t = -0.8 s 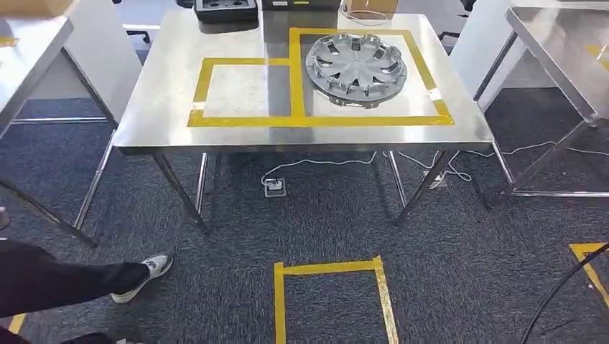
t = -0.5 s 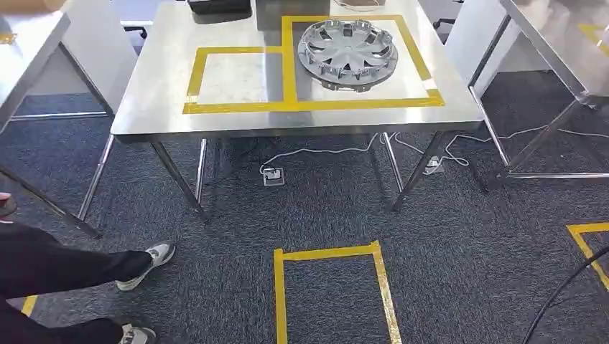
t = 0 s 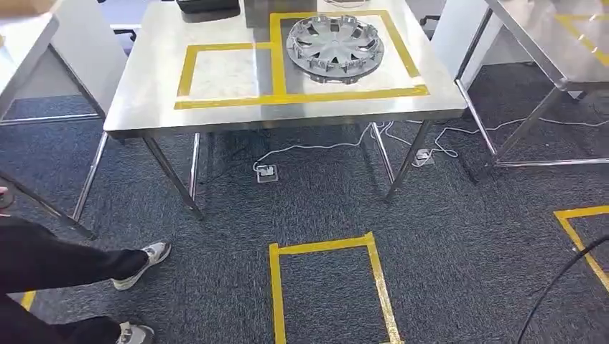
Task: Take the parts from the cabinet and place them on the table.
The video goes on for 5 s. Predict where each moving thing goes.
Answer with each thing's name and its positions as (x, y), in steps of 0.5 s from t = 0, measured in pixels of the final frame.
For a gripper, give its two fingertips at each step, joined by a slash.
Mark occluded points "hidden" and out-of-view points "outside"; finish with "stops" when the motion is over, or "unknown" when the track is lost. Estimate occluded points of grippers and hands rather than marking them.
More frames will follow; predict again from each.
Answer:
right gripper: outside outside outside outside outside outside outside outside (523, 234)/(549, 232) (488, 304)/(506, 307) outside

